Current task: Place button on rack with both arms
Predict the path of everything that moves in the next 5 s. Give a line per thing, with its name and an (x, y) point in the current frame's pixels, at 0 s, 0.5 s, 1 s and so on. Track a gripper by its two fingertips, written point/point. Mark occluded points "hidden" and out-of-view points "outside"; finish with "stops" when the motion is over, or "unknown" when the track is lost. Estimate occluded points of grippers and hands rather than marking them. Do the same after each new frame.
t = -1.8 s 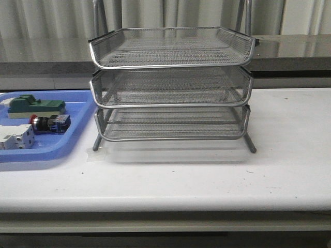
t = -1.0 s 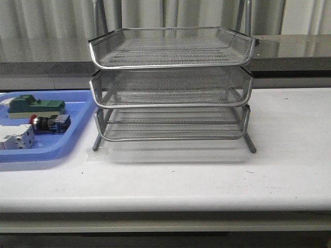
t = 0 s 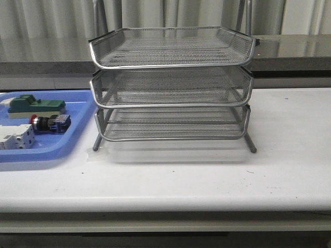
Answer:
silver wire mesh tray: (172, 87) (172, 87) (172, 87) (172, 87) (172, 87) (172, 87) (171, 86) (170, 95) (170, 104) (172, 110) (173, 114)
robot's right gripper: outside outside (323, 62)/outside (288, 75)/(312, 94) (245, 80)/(265, 96) (231, 91)/(249, 107) (232, 97)/(238, 102) (233, 111)/(239, 116) (255, 141)/(262, 148) (254, 131)/(280, 153) (284, 123)/(316, 140)

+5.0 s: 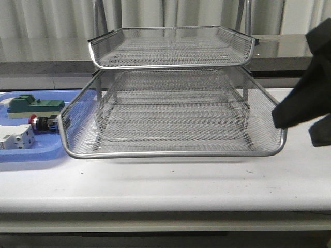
robot's left gripper: outside outside outside outside outside outside outside outside outside outside outside/(23, 35)
robot's right gripper: (284, 123)/(316, 140) outside outside outside outside stops

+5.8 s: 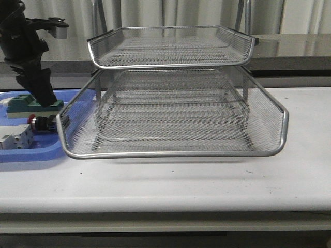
red-capped push button switch: (50, 123) (50, 123) (50, 123) (48, 122) (44, 72) (53, 41) (65, 18) (153, 66) (160, 90) (160, 102) (162, 110)
robot's left gripper: (41, 92)/(48, 105) (49, 111)/(54, 125) (53, 123)/(57, 137) (54, 126)/(56, 133) (50, 68)/(54, 74) (27, 38)/(31, 44) (86, 18)/(87, 26) (172, 66)/(174, 77) (179, 94)/(182, 105) (176, 98)/(181, 115) (176, 72)/(187, 87)

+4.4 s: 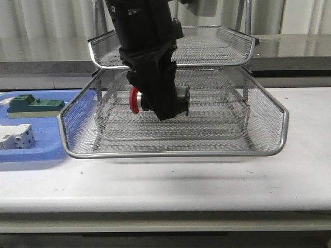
red-capped push button switch: (159, 100) (162, 110) stops
robot's left gripper: (176, 98)/(180, 113) (179, 82)/(189, 98) (114, 8)/(130, 13) outside outside outside outside outside stops
robot's right gripper: outside outside outside outside outside outside outside outside outside outside (258, 144)/(258, 144)

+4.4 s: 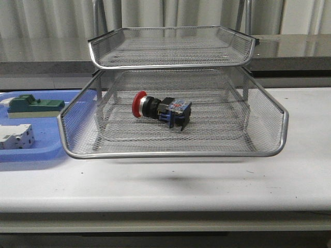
red-capped push button switch: (162, 110) (162, 110) (162, 110) (162, 110) (165, 105) (158, 86) stops
silver wire mesh tray: (173, 114) (173, 114) (173, 114) (173, 114) (175, 107) (172, 90) stops
robot's right gripper: outside (268, 134)/(268, 134) (227, 179)/(227, 179) (212, 195)/(212, 195) (220, 179)/(220, 179) (198, 131)/(198, 130) (210, 133)/(210, 133) (279, 69)/(279, 69) outside outside outside

